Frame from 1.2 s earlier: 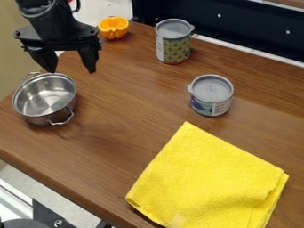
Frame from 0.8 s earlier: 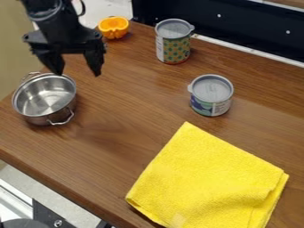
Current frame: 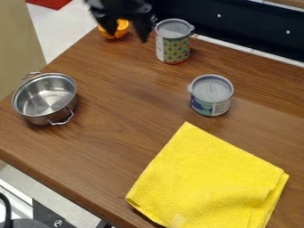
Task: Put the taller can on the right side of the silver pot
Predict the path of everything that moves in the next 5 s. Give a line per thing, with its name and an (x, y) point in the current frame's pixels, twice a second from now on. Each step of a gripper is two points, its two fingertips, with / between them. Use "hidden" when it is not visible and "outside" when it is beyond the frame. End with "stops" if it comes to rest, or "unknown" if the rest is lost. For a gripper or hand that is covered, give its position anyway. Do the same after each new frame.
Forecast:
tall peas and carrots can: (173, 41) (173, 41) (173, 41) (173, 41) (173, 41) (173, 41) (174, 45) (171, 51) (163, 60) (146, 70) (128, 80)
black robot gripper: (112, 35)/(144, 42) (127, 22)/(160, 29) outside outside outside outside (172, 31)/(200, 36) (170, 36)/(198, 43) (163, 44)/(189, 56) (147, 52)/(171, 67) (127, 59)/(152, 75)

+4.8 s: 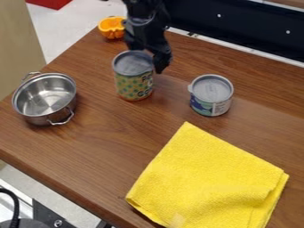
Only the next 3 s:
tall peas and carrots can: (133, 76) (119, 86) (108, 96) (102, 110) (98, 119) stops
black robot gripper: (135, 58)/(159, 73) (115, 61)/(143, 77) (103, 70)/(133, 85) (98, 83)/(128, 100) (98, 84)/(128, 101) (116, 61)/(147, 76) (133, 52)/(163, 67)

